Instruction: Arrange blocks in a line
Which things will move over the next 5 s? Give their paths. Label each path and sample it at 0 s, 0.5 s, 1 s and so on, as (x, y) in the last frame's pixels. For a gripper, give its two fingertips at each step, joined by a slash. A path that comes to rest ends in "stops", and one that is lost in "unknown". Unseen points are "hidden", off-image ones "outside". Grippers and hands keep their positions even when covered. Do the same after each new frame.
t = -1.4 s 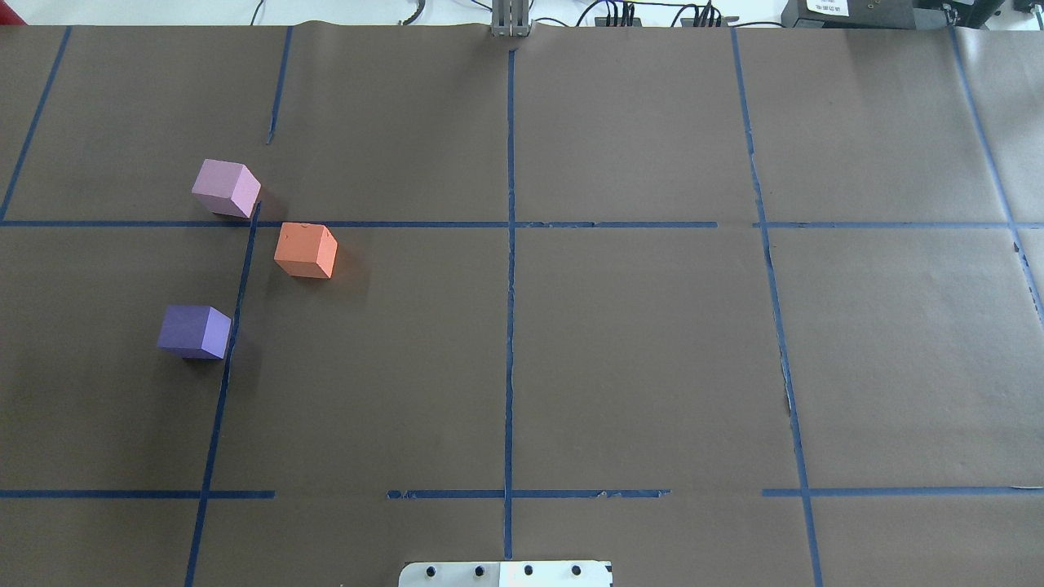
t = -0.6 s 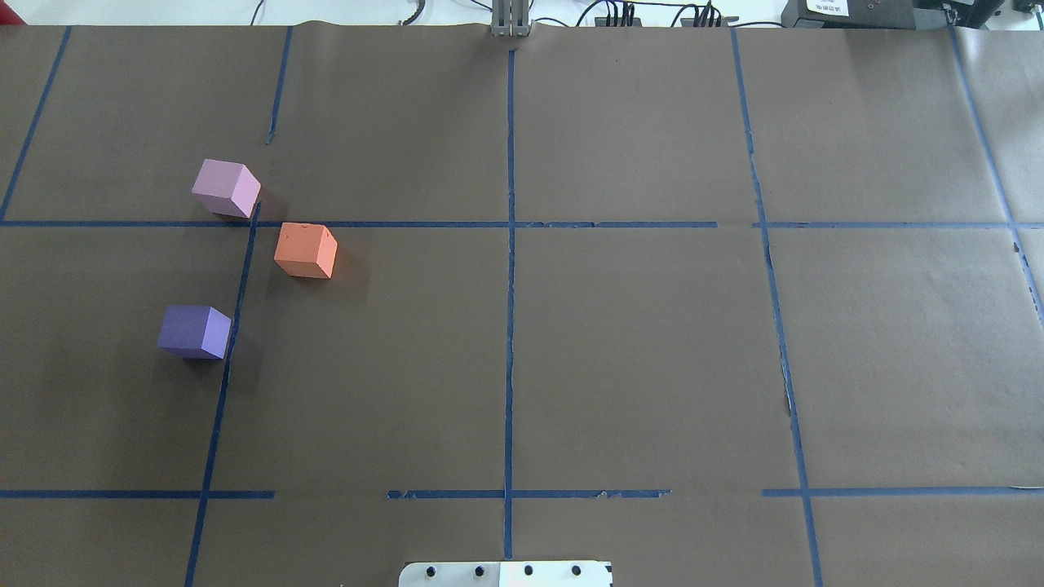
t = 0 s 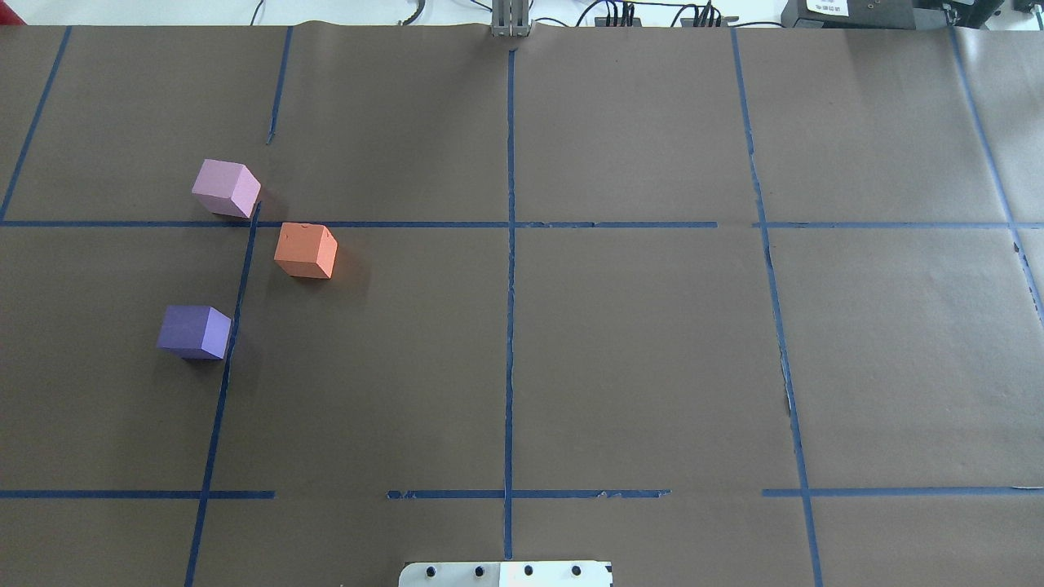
orange block: (305, 249) (305, 249) (305, 249) (305, 249) (305, 249) (305, 249) (305, 249) (305, 249) (305, 245) (305, 240) (287, 218)
robot's left gripper: outside (106, 149)/(176, 141) (232, 199)/(293, 200) (263, 231)/(321, 237) (263, 240)/(321, 247) (267, 238)/(324, 245) (269, 238)/(326, 244) (269, 244)/(325, 249) (285, 246)/(324, 249) (289, 240)/(323, 242) (267, 210)/(303, 212)

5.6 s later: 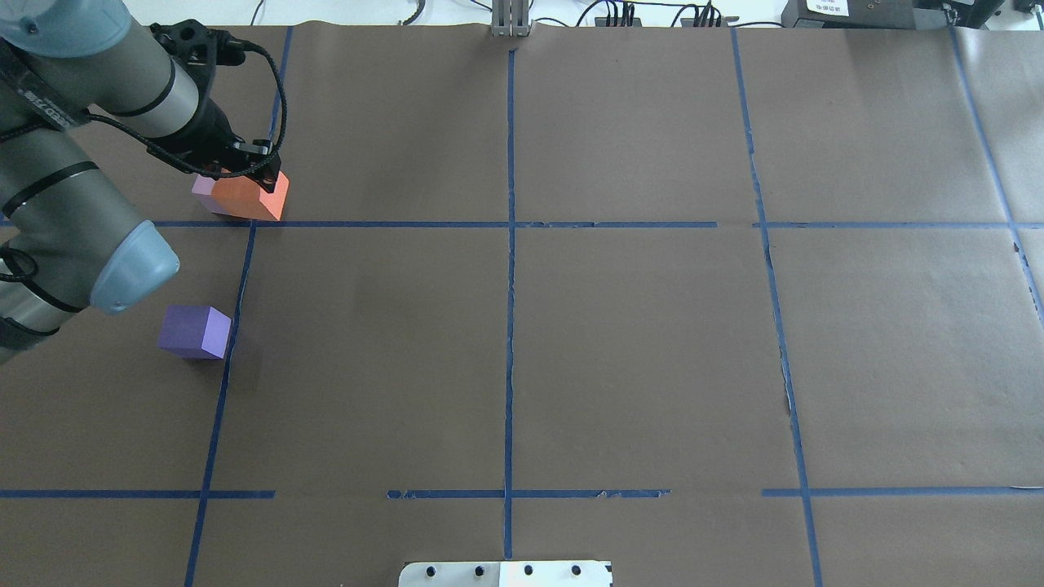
orange block: (251, 191) (209, 194) (166, 197) (167, 210) (173, 220) (183, 224) (194, 230) (201, 235) (207, 246) stops
robot's left gripper: (233, 185)/(271, 189) (165, 175)/(204, 182) (146, 191)/(183, 198) (148, 200)/(185, 206) (156, 214)/(192, 218) (165, 219)/(200, 222) (174, 224)/(208, 227) (185, 231)/(218, 234) (188, 242)/(222, 244) (182, 241)/(226, 244) (174, 237)/(231, 242)

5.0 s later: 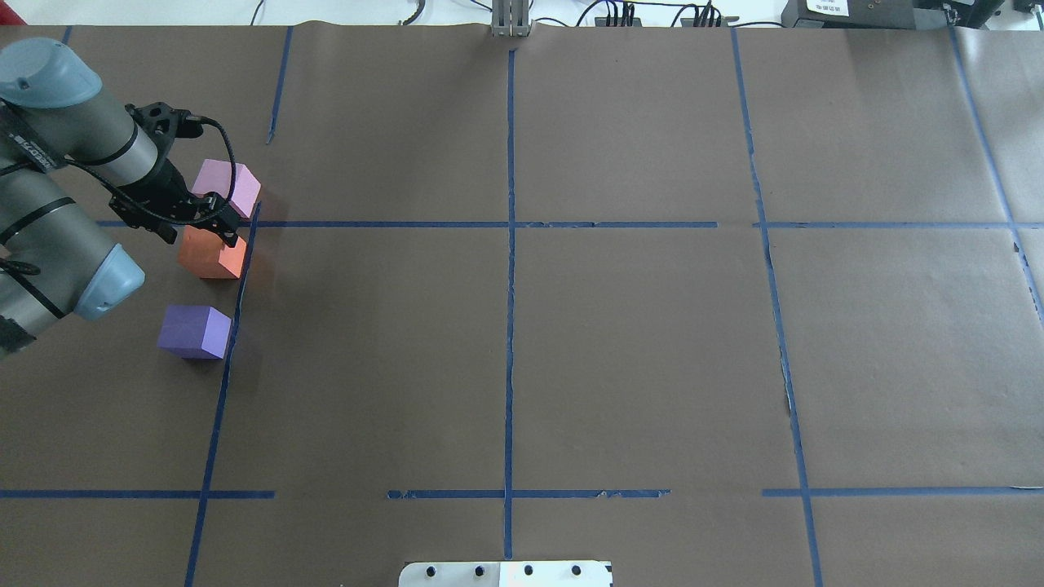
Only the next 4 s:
robot's left gripper: (174, 237)/(231, 242) (163, 217)/(221, 222) (33, 123)/(101, 129) outside outside outside outside stops

